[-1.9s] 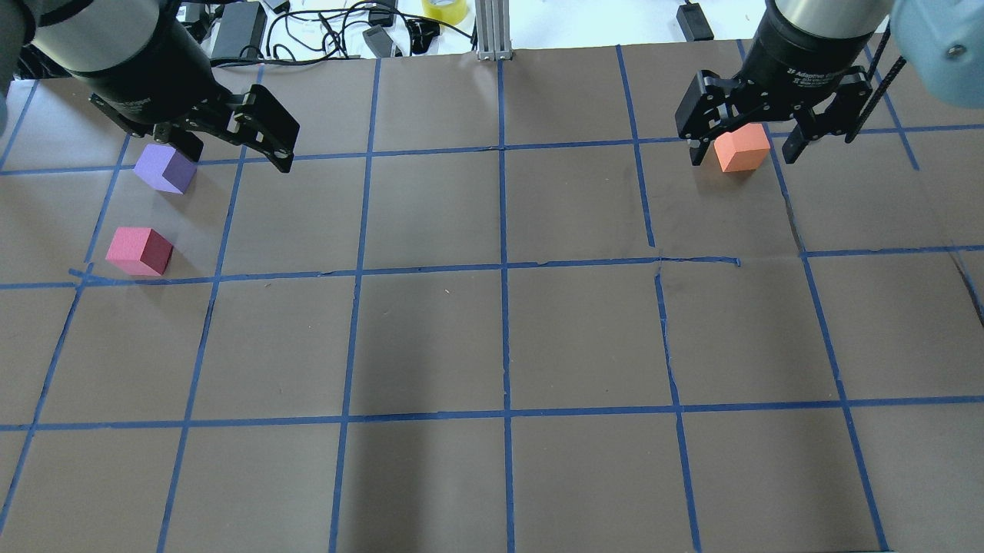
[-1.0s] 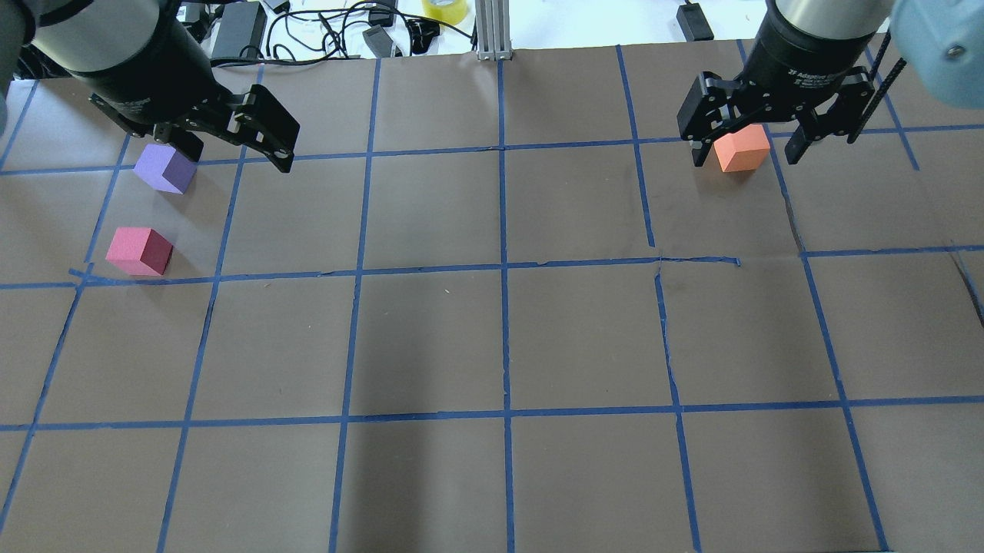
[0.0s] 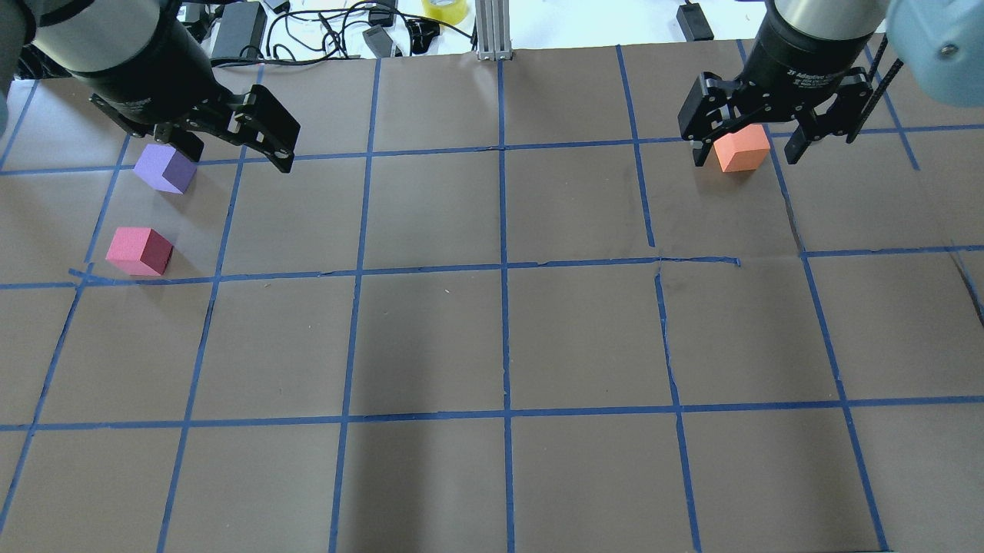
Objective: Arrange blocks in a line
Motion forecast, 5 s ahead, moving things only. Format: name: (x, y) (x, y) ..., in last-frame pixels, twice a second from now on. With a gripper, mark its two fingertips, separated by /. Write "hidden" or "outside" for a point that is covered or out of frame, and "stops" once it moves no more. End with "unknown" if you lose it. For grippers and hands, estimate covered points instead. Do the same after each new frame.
orange block: (741, 147) (741, 147) (741, 147) (741, 147) (741, 147) (741, 147) (744, 147) (742, 134) (674, 131) (584, 144) (507, 157)
robot's right gripper: (702, 158)/(787, 156) (704, 151)/(787, 150) (744, 140)/(816, 130) (743, 126)/(800, 109) (726, 132)/(777, 115) (730, 140)/(779, 123) (730, 147)/(771, 134) (737, 131)/(767, 122) (669, 120)/(701, 116) (557, 141)/(588, 142) (486, 153)/(516, 153)

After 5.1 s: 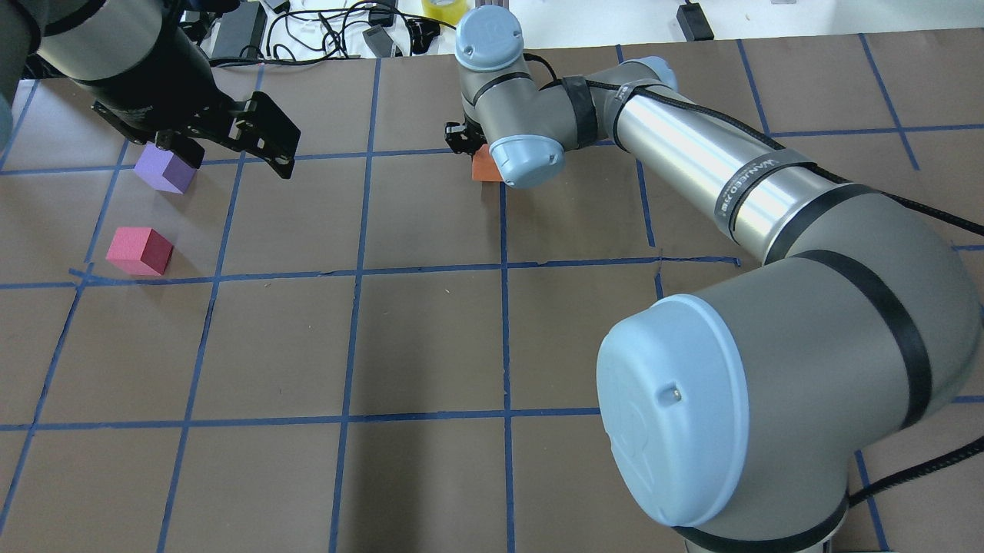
robot's left gripper: (206, 163)/(288, 171) (206, 163)/(288, 171) (205, 164)/(288, 171) (205, 164)/(287, 172) (198, 149)/(280, 158) (253, 138)/(328, 149) (384, 143)/(446, 148) (435, 166)/(489, 171) (451, 188)/(501, 191) (462, 197)/(508, 201) (483, 192)/(494, 192)
robot's right gripper: (480, 156)/(510, 155) (473, 163)/(502, 161) (465, 165)/(506, 162) (459, 159)/(510, 156) (508, 131)/(566, 127) (612, 127)/(677, 110) (678, 174)/(745, 157) (683, 161)/(751, 143) (682, 156)/(751, 138) (686, 155)/(757, 136) (695, 174)/(770, 156)

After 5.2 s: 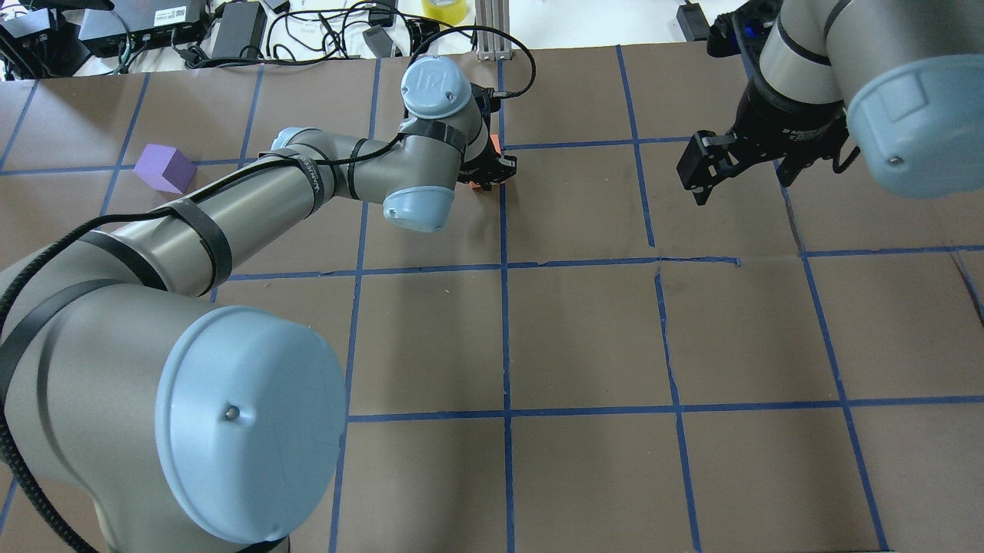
orange block: (483, 164) (481, 159) (476, 157) (472, 155) (467, 153) stops
robot's left gripper: (490, 185)/(490, 185) (488, 177)/(490, 177) (467, 167)/(510, 165) (458, 166)/(506, 167) (442, 145)/(487, 146) (431, 127)/(475, 127) (426, 114)/(470, 111) (426, 130)/(469, 112) (435, 153)/(475, 129) (440, 141)/(480, 115) (442, 154)/(482, 130)
robot's right gripper: (703, 196)/(781, 180) (717, 230)/(803, 218) (714, 242)/(800, 230) (714, 244)/(799, 232) (700, 243)/(784, 233) (695, 241)/(778, 231) (698, 237)/(781, 228) (697, 222)/(781, 216) stops

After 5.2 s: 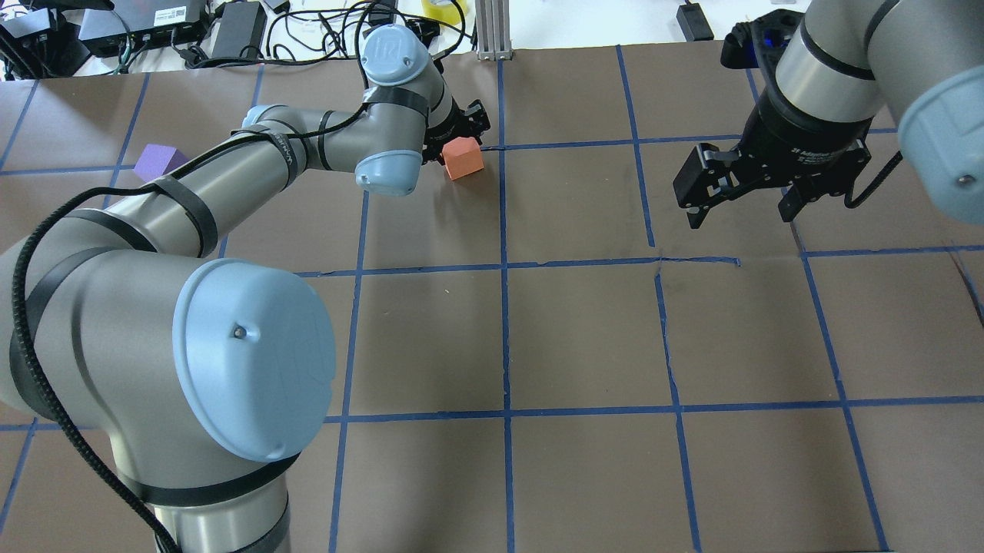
orange block: (461, 155) (398, 145) (307, 145) (165, 165) (111, 181) (122, 191) (142, 198) (150, 211) (151, 216) stops
robot's left gripper: (443, 159)/(480, 138) (420, 149)/(448, 137) (293, 139)/(324, 132) (146, 159)/(176, 159) (107, 179)/(134, 185) (118, 187)/(144, 193) (138, 196)/(163, 197) (146, 209)/(172, 209) (147, 220)/(172, 220) (136, 220)/(175, 219) (97, 202)/(143, 202)

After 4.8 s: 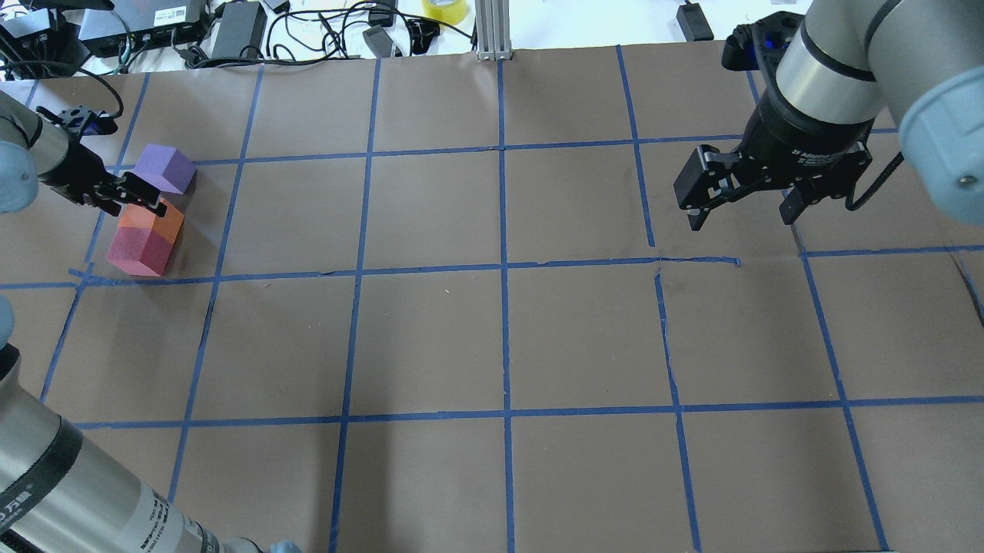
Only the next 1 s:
robot's left gripper: (115, 209)/(158, 209) (70, 175)/(125, 180) (151, 132)/(221, 142)

